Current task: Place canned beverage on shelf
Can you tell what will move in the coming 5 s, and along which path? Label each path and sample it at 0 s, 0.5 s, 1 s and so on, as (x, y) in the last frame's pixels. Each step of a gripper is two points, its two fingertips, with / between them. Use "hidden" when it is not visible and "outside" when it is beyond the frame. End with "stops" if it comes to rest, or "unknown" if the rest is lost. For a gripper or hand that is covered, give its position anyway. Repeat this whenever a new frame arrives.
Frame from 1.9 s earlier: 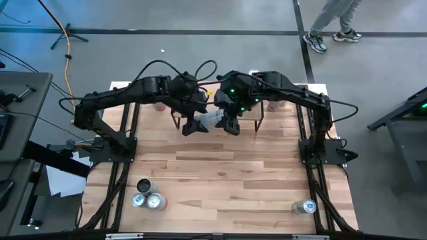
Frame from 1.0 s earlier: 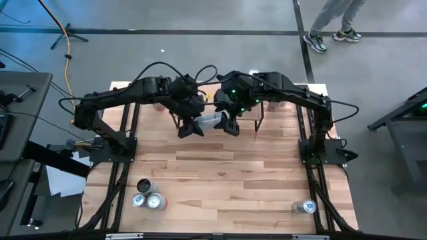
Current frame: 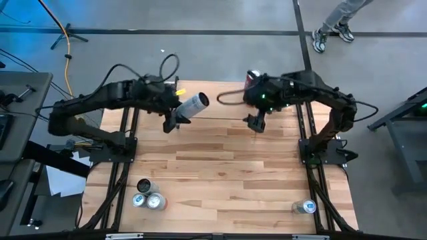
tall silver can with black top: (192, 107) (187, 101) (206, 106) (207, 107) (207, 107) (215, 102) (222, 97) (222, 95) (220, 93) stops
robot's left gripper: (186, 109)/(187, 117) (193, 103)/(194, 110) (210, 108)/(211, 115) (211, 110)/(212, 117) (211, 107)/(212, 118) (194, 103)/(197, 114) (180, 92)/(184, 102) stops
robot's right gripper: (244, 120)/(250, 103) (229, 130)/(234, 119) (209, 109)/(216, 98) (201, 108)/(208, 96) (202, 106)/(207, 99) (213, 104)/(219, 96) (218, 94)/(228, 90) (215, 90)/(226, 87) (213, 90)/(225, 86) stops

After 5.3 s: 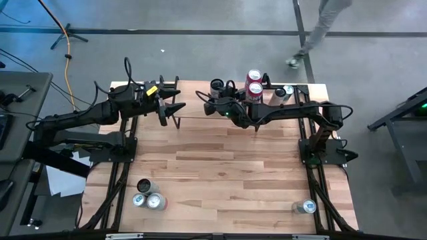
tall silver can with black top: (217, 94) (217, 94) (218, 93) (218, 93) (218, 93) (219, 93) (225, 95) (230, 89) (234, 86) stops
robot's left gripper: (181, 92)/(184, 103) (181, 93)/(184, 103) (181, 93)/(184, 103) (196, 93)/(201, 102) (211, 89)/(217, 99) (215, 90)/(222, 99) (225, 89)/(230, 98) (228, 76)/(230, 83) (237, 78)/(238, 84) (238, 81)/(239, 91) (238, 81)/(239, 91)
robot's right gripper: (209, 94)/(222, 89) (214, 96)/(230, 89) (221, 117)/(230, 103) (242, 116)/(252, 101) (243, 118)/(252, 102) (242, 117)/(252, 103) (242, 117)/(252, 103) (242, 116)/(253, 103) (239, 118)/(250, 105) stops

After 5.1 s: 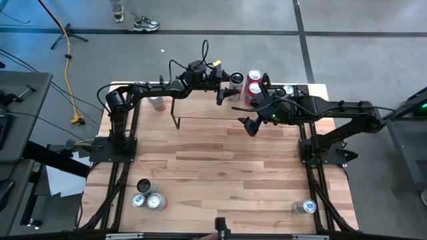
robot's left gripper: (238, 81)/(239, 91) (237, 78)/(239, 92) (236, 74)/(239, 89) (230, 60)/(233, 77) (230, 71)/(232, 84) (234, 86)/(235, 99) (235, 99)/(238, 111) (239, 104)/(239, 104) (234, 94)/(234, 94) (234, 91)/(234, 91) (235, 88)/(235, 88)
robot's right gripper: (239, 119)/(250, 105) (239, 117)/(250, 104) (239, 117)/(250, 104) (239, 118)/(250, 104) (240, 120)/(251, 106) (254, 131)/(264, 116) (272, 120)/(284, 107) stops

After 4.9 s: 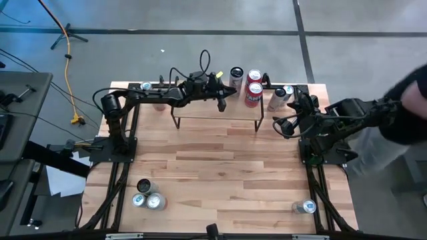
robot's left gripper: (235, 90)/(235, 90) (236, 90)/(236, 90) (223, 72)/(223, 72) (227, 81)/(227, 81) (229, 84)/(229, 84) (231, 83)/(231, 83) (228, 83)/(228, 83) (209, 96)/(209, 96) (182, 111)/(182, 111) stops
robot's right gripper: (273, 117)/(287, 105) (273, 117)/(287, 105) (274, 115)/(287, 102) (274, 114)/(288, 102) (274, 113)/(288, 101) (274, 113)/(288, 101) (274, 113)/(288, 101) (272, 111)/(285, 97) (265, 127)/(272, 110) (252, 144)/(250, 127) (250, 136)/(251, 118)

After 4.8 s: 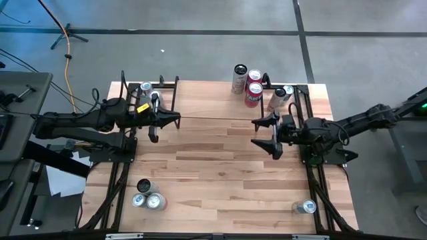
robot's right gripper: (251, 139)/(251, 122) (249, 132)/(251, 114) (249, 131)/(251, 115) (250, 128)/(251, 115) (250, 126)/(252, 113) (249, 127)/(249, 126) stops

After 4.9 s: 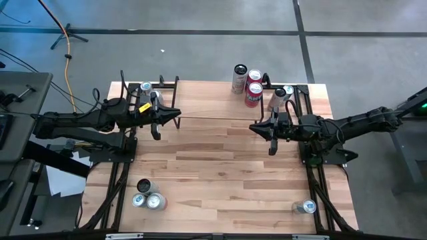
robot's left gripper: (181, 111)/(181, 111) (181, 111)/(181, 111) (181, 111)/(181, 111) (181, 111)/(181, 111) (181, 111)/(181, 111) (180, 111)/(180, 111) (180, 111)/(180, 111) (180, 111)/(180, 111) (180, 108)/(180, 109) (177, 98)/(180, 108) (176, 96)/(180, 107)
robot's right gripper: (249, 127)/(249, 126) (249, 127)/(249, 126) (249, 127)/(249, 126) (249, 127)/(249, 126) (249, 127)/(249, 126) (249, 127)/(249, 126) (249, 127)/(249, 127) (249, 128)/(249, 128) (249, 128)/(249, 127) (249, 124)/(252, 115) (259, 96)/(268, 91)

